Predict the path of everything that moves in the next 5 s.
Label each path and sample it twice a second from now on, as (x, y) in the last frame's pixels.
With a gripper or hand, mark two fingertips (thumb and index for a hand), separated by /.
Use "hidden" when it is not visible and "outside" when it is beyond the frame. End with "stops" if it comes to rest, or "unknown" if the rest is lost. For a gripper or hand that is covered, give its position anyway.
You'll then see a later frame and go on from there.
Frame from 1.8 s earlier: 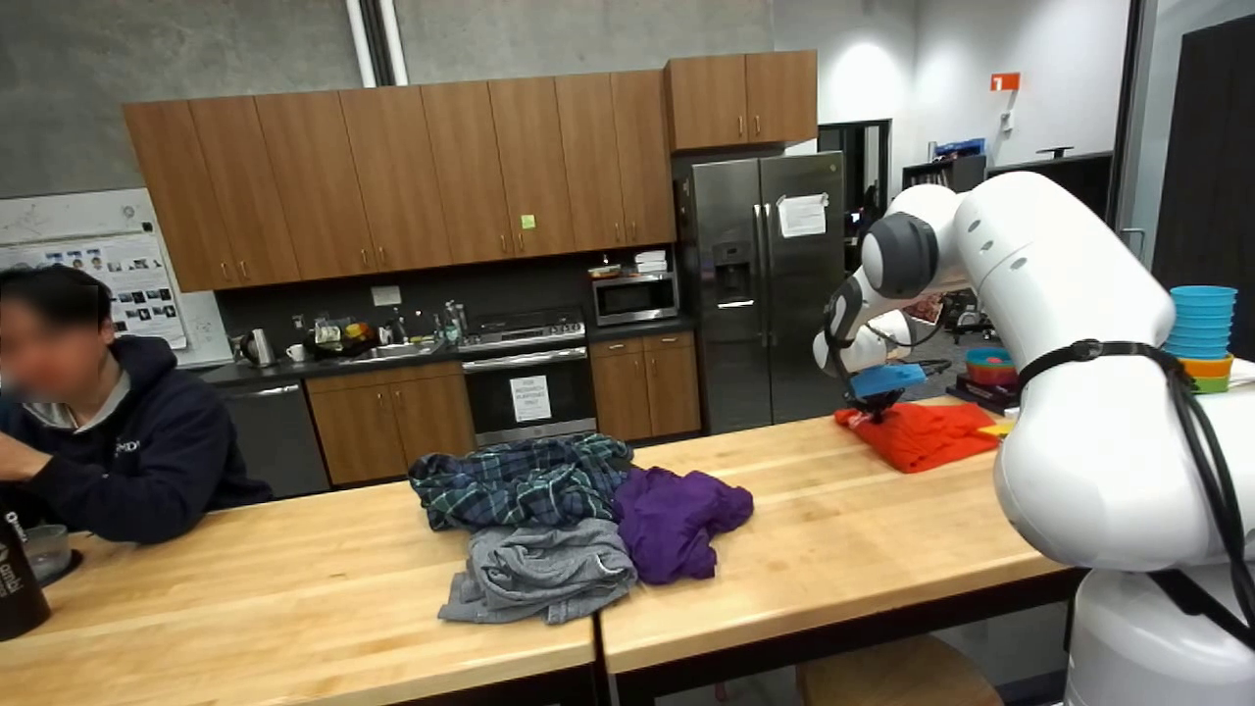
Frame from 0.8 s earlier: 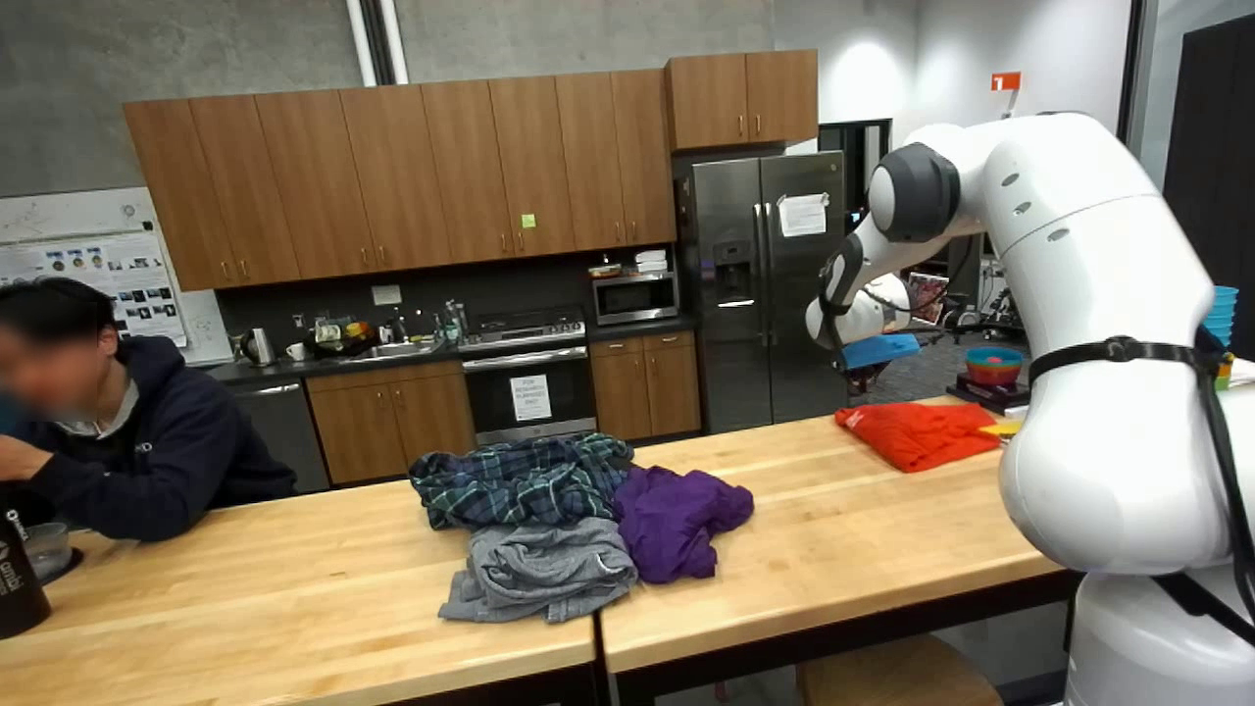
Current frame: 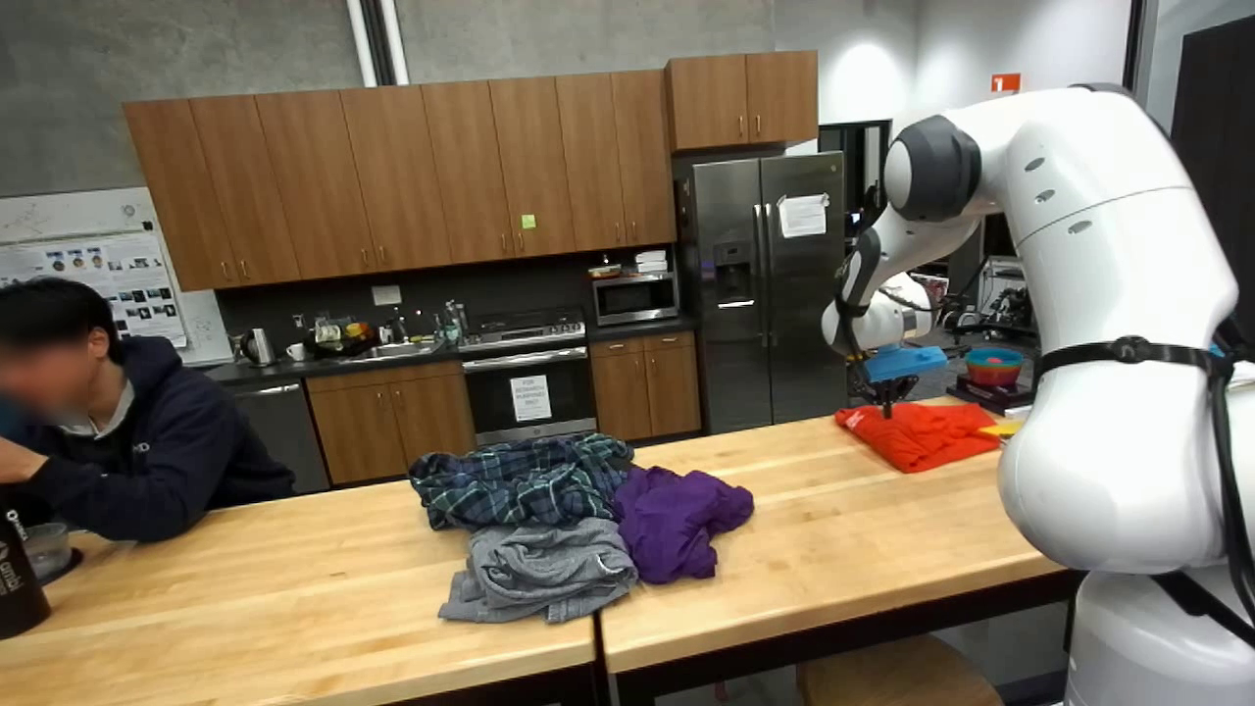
red shirt: (918, 431) (918, 431) (918, 431) (918, 431) (917, 431) (917, 431) (916, 431) (886, 433) (840, 437) (807, 453) (796, 470)
gripper: (888, 415)/(887, 415) (906, 417)/(906, 417) (916, 414)/(915, 415) (931, 412)/(931, 412) (921, 401)/(921, 401) (902, 409)/(902, 410) (888, 425)/(888, 425) (862, 425)/(862, 426) (812, 432)/(812, 432) (784, 451)/(784, 451) (779, 472)/(779, 472)

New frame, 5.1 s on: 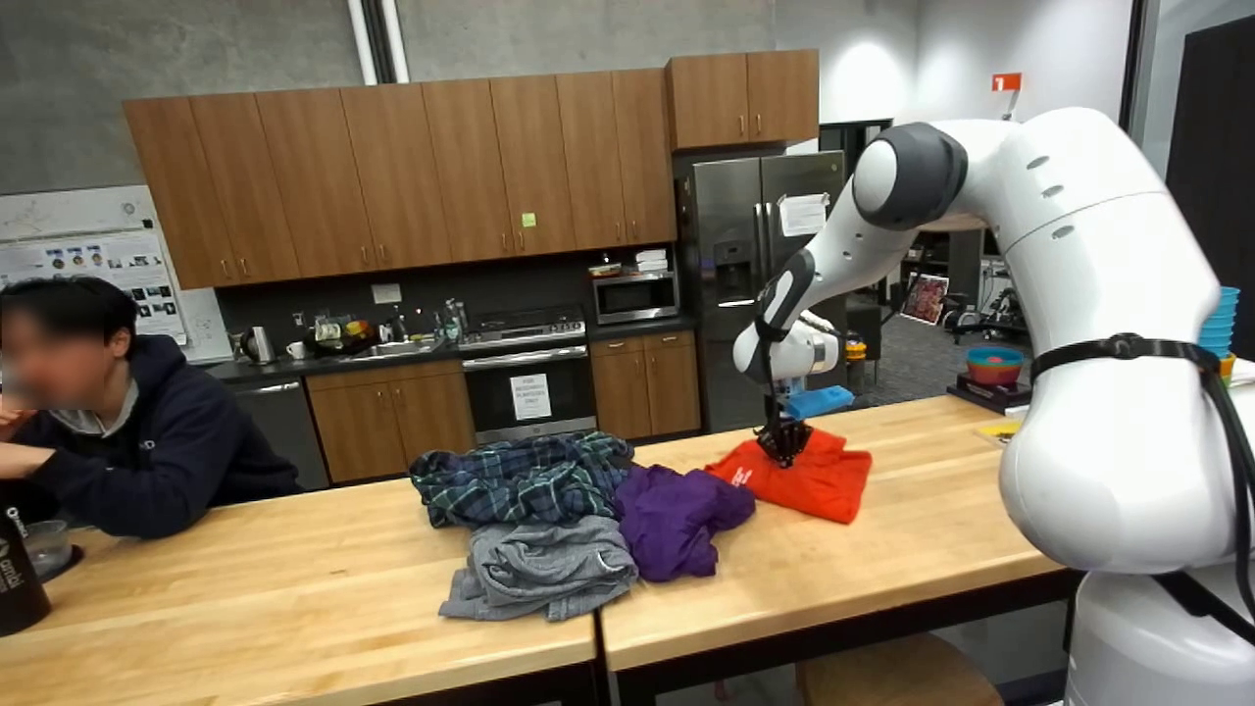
red shirt: (794, 475) (809, 481) (811, 482) (806, 479) (808, 479) (834, 491) (855, 503) stops
hand on the right: (0, 447)/(0, 459) (8, 434)/(0, 446) (3, 429)/(0, 442) (0, 428)/(0, 441) (0, 436)/(0, 451) (3, 461)/(0, 477) (4, 459)/(0, 475) (9, 404)/(0, 393) (29, 388)/(20, 370) (46, 386)/(35, 367) (30, 395)/(18, 378)
hand on the left: (31, 412)/(22, 400) (33, 420)/(38, 425) outside outside outside outside outside (41, 477)/(53, 490) (66, 490)/(78, 505) (89, 505)/(103, 520) (84, 510)/(98, 524)
gripper: (787, 476)/(787, 476) (816, 488)/(816, 488) (810, 489)/(810, 489) (796, 483)/(796, 483) (798, 482)/(798, 482) (830, 496)/(830, 496) (849, 507)/(849, 507) (851, 478)/(834, 483) (871, 427)/(830, 434) (869, 405)/(827, 407) (864, 412)/(821, 414)

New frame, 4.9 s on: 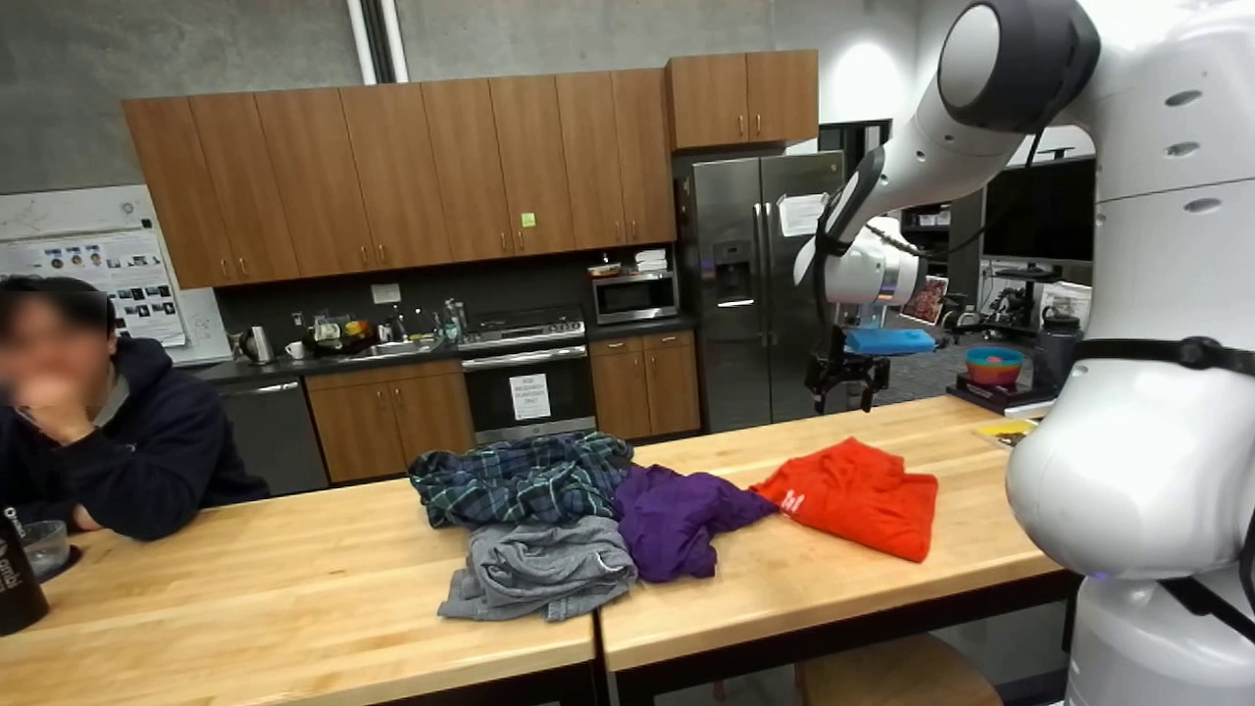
hand on the right: (31, 394)/(20, 377) (21, 399)/(9, 387) (12, 403)/(0, 395) (21, 396)/(5, 386) (15, 401)/(1, 392) (28, 394)/(11, 383) (33, 391)/(16, 377) (29, 393)/(14, 379) (19, 399)/(6, 389) (11, 405)/(0, 397) (11, 404)/(0, 397)
gripper: (863, 412)/(820, 414) (876, 409)/(837, 417) (904, 395)/(868, 408) (901, 382)/(867, 391) (882, 387)/(851, 394) (864, 415)/(835, 420) (863, 438)/(834, 444) (865, 442)/(836, 449) (867, 446)/(838, 453) (872, 446)/(848, 452) (867, 448)/(861, 449)

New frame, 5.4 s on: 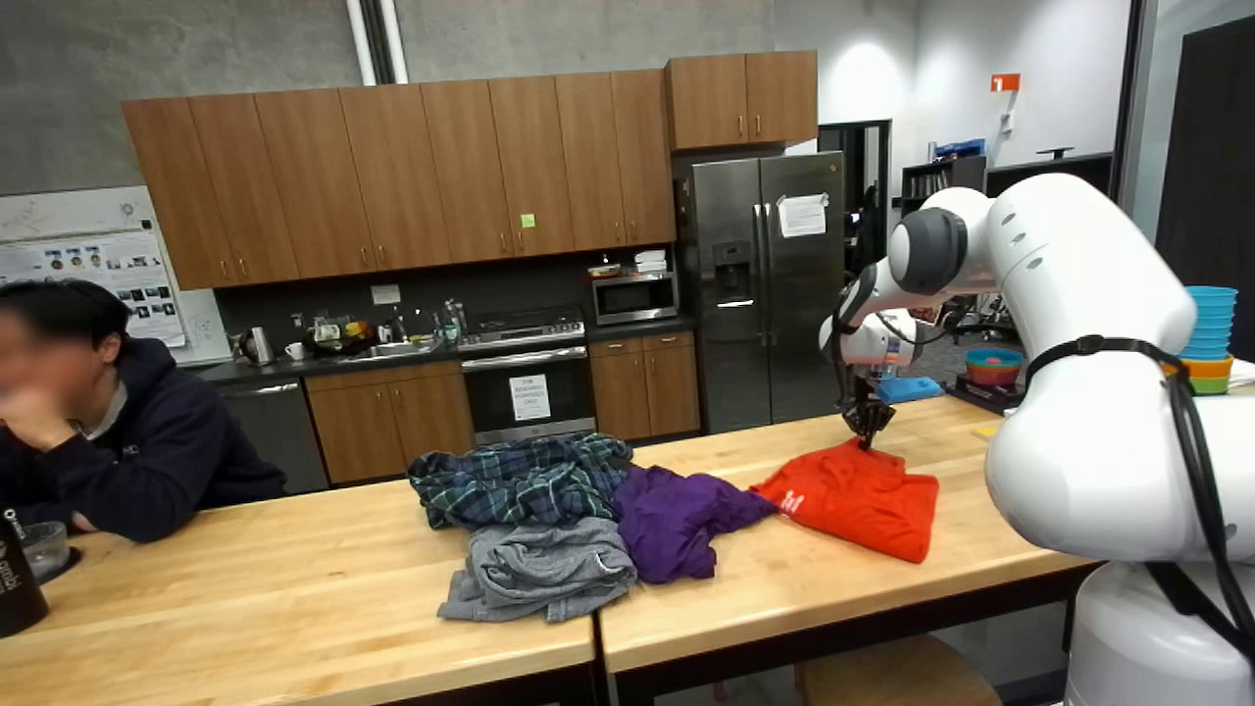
hand on the right: (14, 402)/(0, 394) (22, 396)/(7, 394) (30, 391)/(13, 394) (33, 386)/(16, 391) (38, 386)/(21, 388) (40, 385)/(23, 386) (43, 383)/(26, 381) stops
gripper: (866, 448)/(864, 448) (859, 453)/(858, 453) (855, 453)/(854, 453) (860, 433)/(858, 433) (843, 430)/(841, 431) (827, 418)/(826, 419) (825, 429)/(824, 430) (828, 439)/(826, 439) (819, 433)/(817, 434) (816, 409)/(815, 409) (813, 409)/(811, 410)

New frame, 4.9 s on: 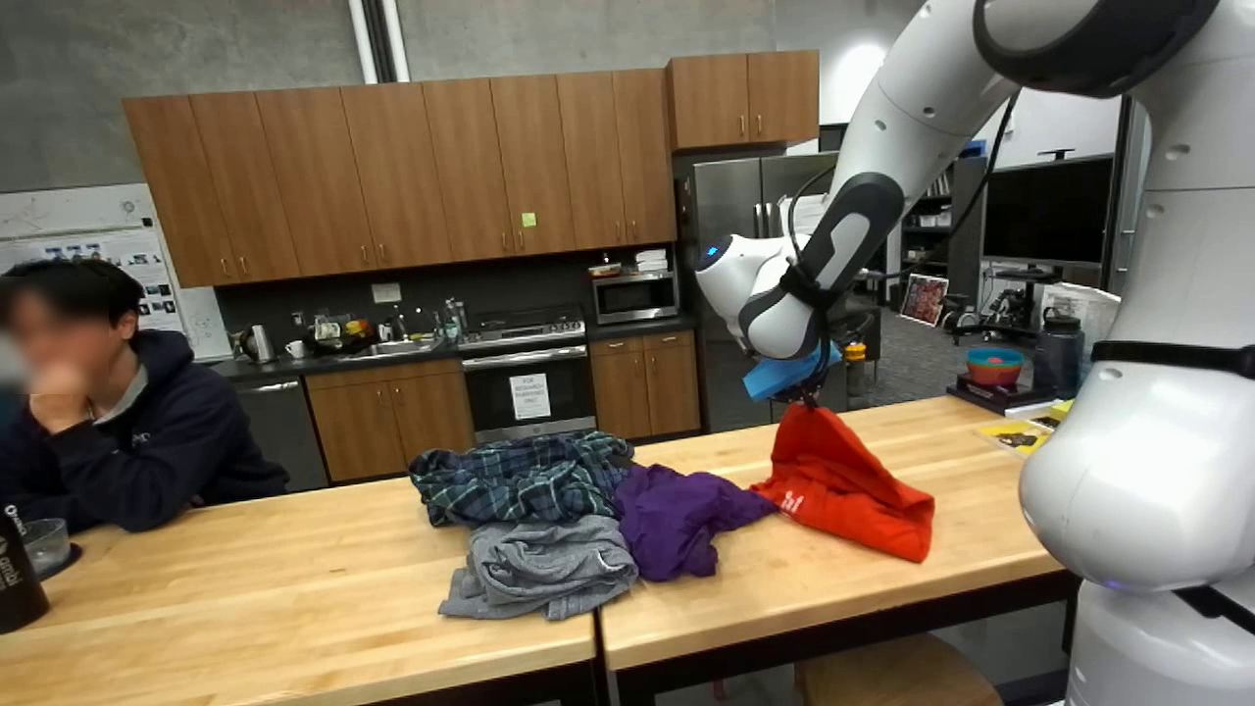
gripper: (814, 407)/(813, 408) (798, 425)/(796, 426) (794, 431)/(793, 432) (796, 442)/(795, 443) (806, 438)/(791, 448) (817, 425)/(779, 449) (826, 410)/(783, 433) (862, 386)/(822, 406) (866, 388)/(831, 401) (863, 419)/(837, 429) (858, 449)/(834, 461)

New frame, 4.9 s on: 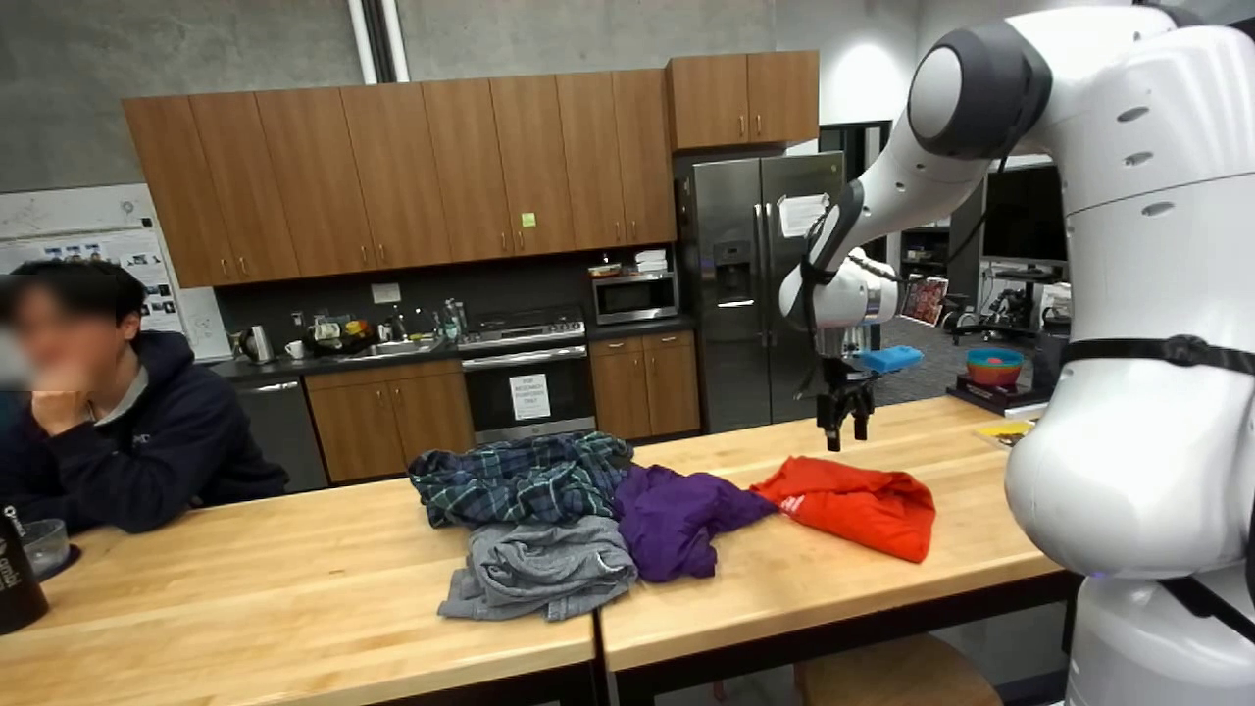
hand on the right: (49, 380)/(31, 373) (53, 382)/(35, 374) (68, 379)/(54, 369) (42, 501)/(35, 525) outside outside outside outside outside outside outside
hand on the left: outside outside (102, 490)/(125, 510) (53, 508)/(43, 531) outside outside outside outside outside outside outside
gripper: (860, 441)/(835, 452) (866, 464)/(841, 480) (871, 478)/(856, 488) (863, 484)/(862, 484) (863, 477)/(856, 482) (867, 469)/(846, 483) (864, 477)/(850, 487) (859, 484)/(858, 485) (850, 467)/(836, 476) (857, 460)/(824, 476) (867, 467)/(830, 483)

